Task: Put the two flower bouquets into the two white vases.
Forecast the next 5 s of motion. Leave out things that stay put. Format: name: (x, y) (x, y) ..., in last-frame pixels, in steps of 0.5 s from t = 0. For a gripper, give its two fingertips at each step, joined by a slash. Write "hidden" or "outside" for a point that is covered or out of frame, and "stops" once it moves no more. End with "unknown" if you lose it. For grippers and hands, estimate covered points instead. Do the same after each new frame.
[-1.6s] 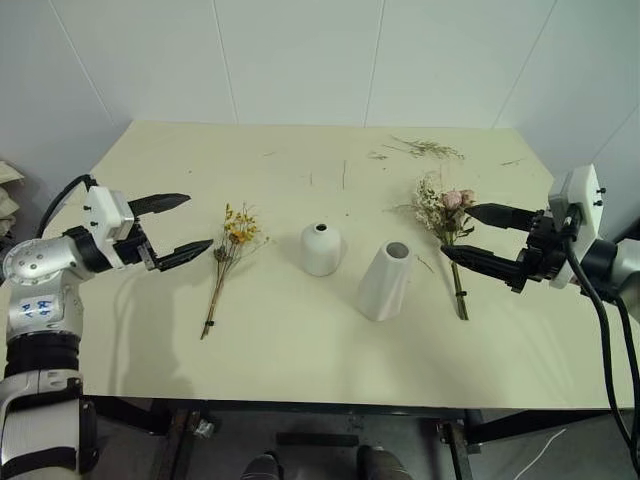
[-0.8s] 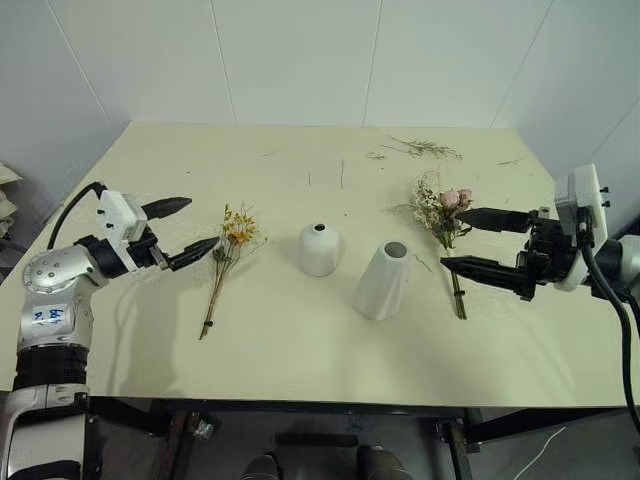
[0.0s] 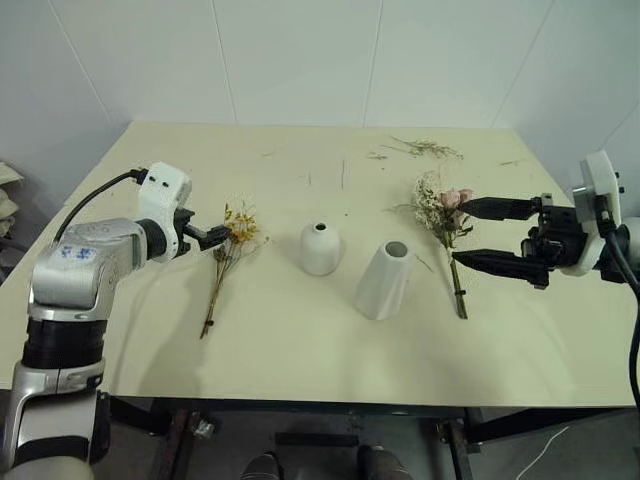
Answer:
yellow flower bouquet: (228, 256) (228, 256) (228, 256) (228, 256) (228, 256) (228, 247) (231, 187) (245, 60) (261, 31) (287, 46) (312, 64)
left gripper: (195, 213)/(231, 232) (191, 237)/(227, 256) (187, 260)/(223, 280) (191, 275)/(226, 295) (203, 281)/(234, 296) (216, 277)/(222, 279) (224, 226)/(230, 228) (257, 123)/(263, 124) (286, 101)/(291, 103) (311, 119)/(316, 122) (331, 139)/(336, 142)
right gripper: (457, 207)/(451, 255) (453, 214)/(450, 261) (449, 220)/(448, 267) (449, 229)/(448, 275) (448, 232)/(444, 278) (448, 229)/(443, 275) (451, 224)/(445, 270) (459, 219)/(449, 265) (461, 208)/(453, 257) (460, 193)/(455, 245) (458, 184)/(456, 239)

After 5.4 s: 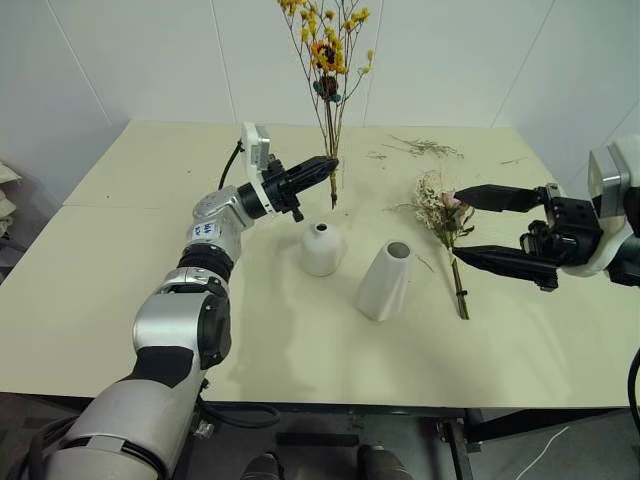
yellow flower bouquet: (328, 86) (321, 102) (324, 109) (324, 123) (328, 136) (337, 163) (345, 185) (349, 181) (341, 179) stops
left gripper: (335, 158)/(339, 161) (327, 176)/(330, 179) (327, 181)/(330, 185) (324, 190)/(328, 194) (324, 199)/(328, 203) (324, 206)/(330, 216) (301, 196)/(312, 222) (254, 175)/(264, 212) (244, 183)/(243, 224) (248, 206)/(238, 255) (248, 215)/(234, 268)
right gripper: (453, 195)/(451, 250) (453, 196)/(450, 250) (452, 199)/(448, 253) (452, 199)/(448, 253) (451, 199)/(446, 253) (450, 201)/(444, 253) (458, 211)/(445, 257) (477, 235)/(449, 263) (484, 227)/(452, 243) (455, 247)/(424, 263) (451, 249)/(424, 263)

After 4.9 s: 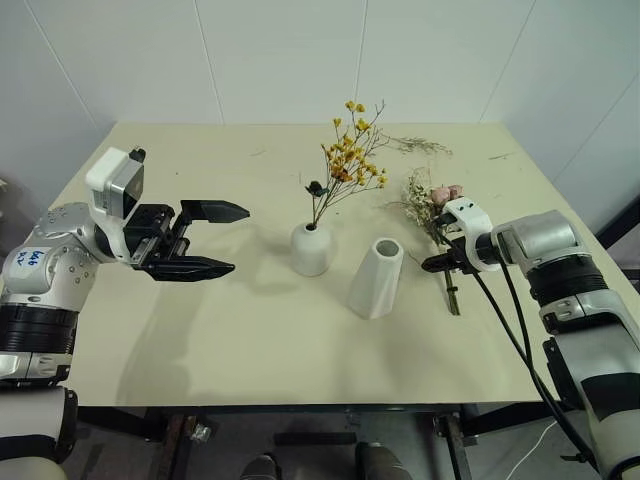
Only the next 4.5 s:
pink rose bouquet: (436, 226) (427, 218) (465, 116) (510, 18) (444, 62) (424, 84) (408, 107) (403, 127) (405, 162) (409, 178)
left gripper: (250, 214)/(236, 267) (242, 219)/(228, 272) (246, 218)/(234, 268) (248, 217)/(237, 262) (246, 216)/(237, 259) (246, 216)/(237, 259) (246, 216)/(237, 259) (245, 217)/(237, 260) (249, 215)/(241, 258) (251, 213)/(243, 256)
right gripper: (452, 249)/(421, 266) (447, 247)/(438, 252) (461, 170)/(452, 175) (473, 92)/(464, 96) (412, 147)/(404, 152) (398, 170)/(391, 175) (387, 195)/(380, 200) (387, 215)/(380, 220) (401, 218)/(380, 242) (421, 230)/(392, 268)

